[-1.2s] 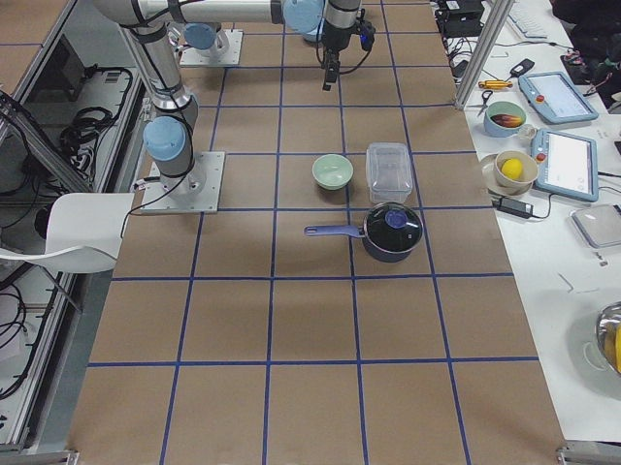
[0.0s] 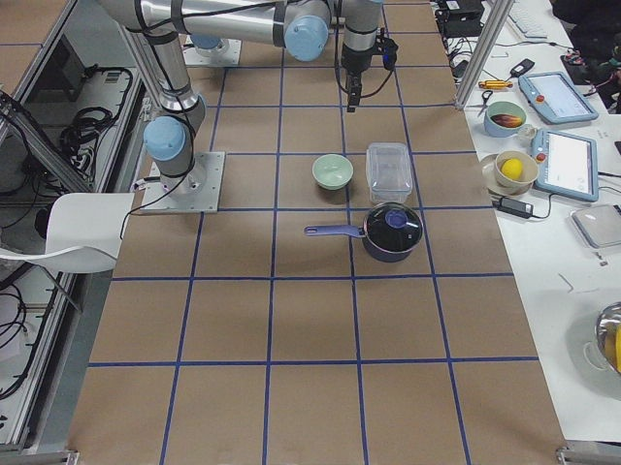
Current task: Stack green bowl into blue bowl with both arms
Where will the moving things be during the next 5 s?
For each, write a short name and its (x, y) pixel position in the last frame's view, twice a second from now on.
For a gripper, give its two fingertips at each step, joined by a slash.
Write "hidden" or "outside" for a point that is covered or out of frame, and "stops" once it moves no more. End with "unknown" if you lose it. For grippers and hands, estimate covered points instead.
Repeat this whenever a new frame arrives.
green bowl: (333, 171) (333, 171) (333, 171) (333, 171) (333, 171) (338, 163) (343, 147) (348, 124) (351, 101) (347, 82) (346, 80)
blue bowl: hidden hidden (313, 30) (324, 37) (336, 45) (340, 69) (343, 83) hidden hidden (347, 100) (347, 100)
left gripper: outside outside (316, 38)/(318, 34) (327, 46)/(328, 43) (339, 54)/(339, 52) (343, 76)/(343, 73) (346, 79)/(346, 76) (349, 58)/(349, 55) (351, 41)/(351, 37) outside outside
right gripper: (350, 112)/(353, 108) (347, 147)/(350, 142) (344, 183)/(347, 176) (339, 186)/(341, 181) (335, 189)/(336, 185) (341, 181)/(343, 178) (347, 165)/(349, 162) (352, 141)/(353, 138) (354, 117)/(356, 114) (349, 97)/(351, 94) (347, 95)/(349, 92)

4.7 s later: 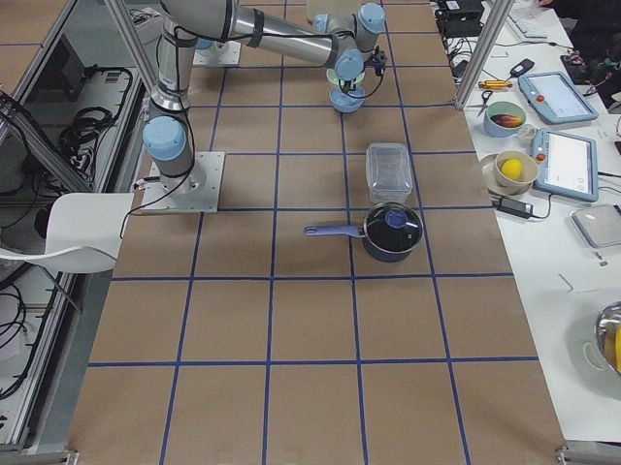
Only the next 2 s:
green bowl: (345, 76) (346, 83) (347, 88) (347, 91) (347, 94)

